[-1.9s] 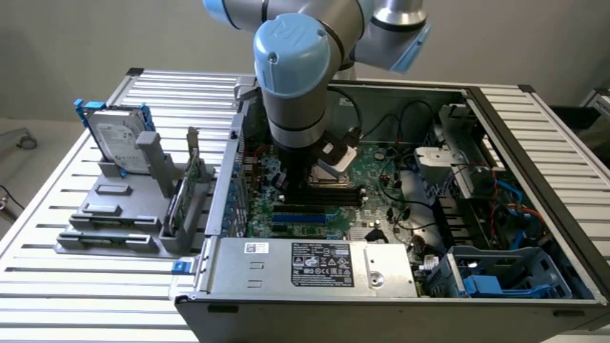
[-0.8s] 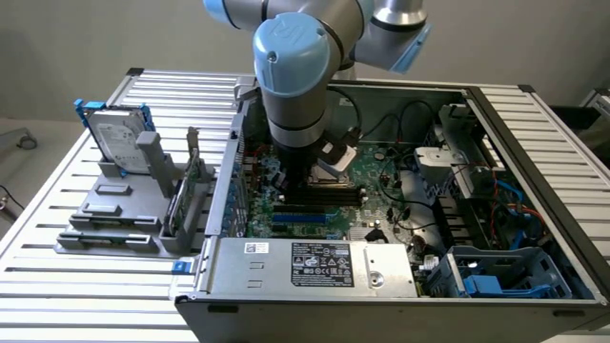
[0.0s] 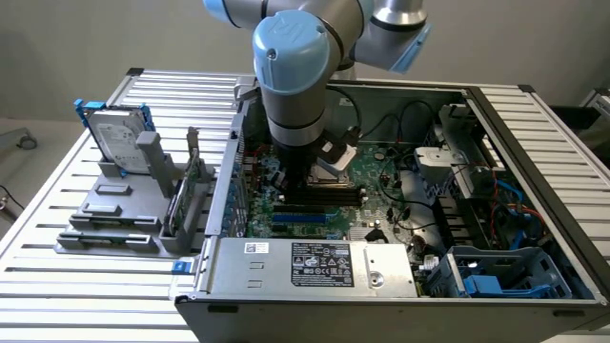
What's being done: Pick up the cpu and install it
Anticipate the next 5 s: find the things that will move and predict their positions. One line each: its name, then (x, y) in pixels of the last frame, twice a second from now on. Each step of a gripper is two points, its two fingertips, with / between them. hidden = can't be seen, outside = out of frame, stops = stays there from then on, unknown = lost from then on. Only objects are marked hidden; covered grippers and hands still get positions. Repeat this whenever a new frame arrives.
thin metal CPU socket lever: (304, 171) (304, 169) (303, 166) (303, 163) (303, 159) (303, 156) (302, 154) stops
gripper: (303, 184)/(303, 184) (303, 182)/(303, 182) (302, 178)/(303, 178) (302, 173)/(302, 173) (301, 165)/(301, 165) (300, 161)/(300, 161) (298, 159)/(298, 159) (296, 157)/(297, 157) (295, 156)/(295, 156) stops

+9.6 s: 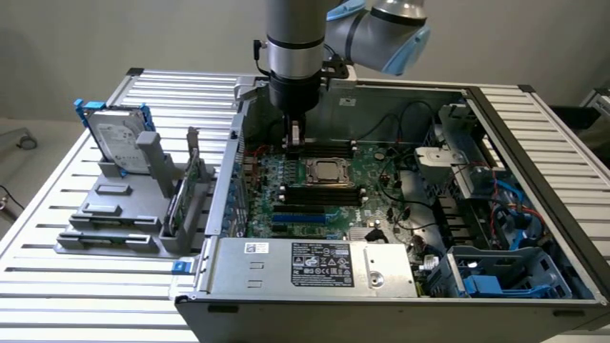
gripper: (294, 158)/(294, 158) (294, 158)/(294, 158) (294, 158)/(294, 158) (294, 158)/(294, 158) (294, 155)/(294, 155) (294, 150)/(294, 150) (294, 145)/(294, 145) (293, 142)/(293, 142) (291, 139)/(291, 139) (288, 135)/(288, 134) (282, 131)/(282, 131)

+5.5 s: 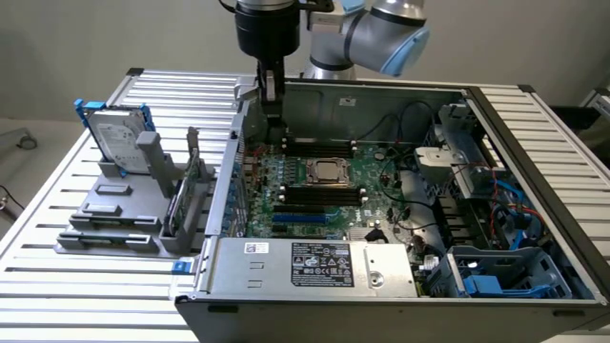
gripper: (275, 126)/(275, 126) (264, 125)/(264, 125) (252, 125)/(252, 125) (238, 127)/(238, 127) (223, 130)/(223, 130) (206, 132)/(206, 132) (187, 135)/(187, 135) (170, 138)/(170, 137) (152, 141)/(152, 140) (135, 146)/(135, 145) (120, 152)/(120, 150)

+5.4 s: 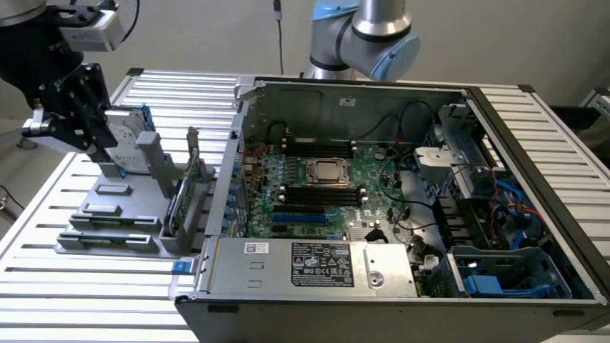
gripper: (107, 160)/(112, 152) (94, 174)/(104, 153) (90, 180)/(100, 159) (87, 184)/(98, 163) (88, 189)/(99, 168) (90, 192)/(101, 171) (88, 194)/(99, 173) (88, 196)/(98, 177) (92, 191)/(95, 185) stops

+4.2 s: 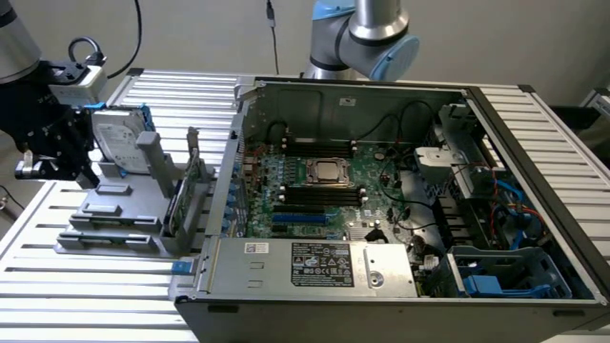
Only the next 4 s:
gripper: (93, 189)/(95, 187) (94, 188)/(94, 188) (94, 188)/(94, 188) (95, 186)/(96, 185) (103, 182)/(103, 182) (110, 177)/(110, 176) (117, 172)/(117, 171) (119, 171)/(119, 171) (115, 180)/(115, 180)

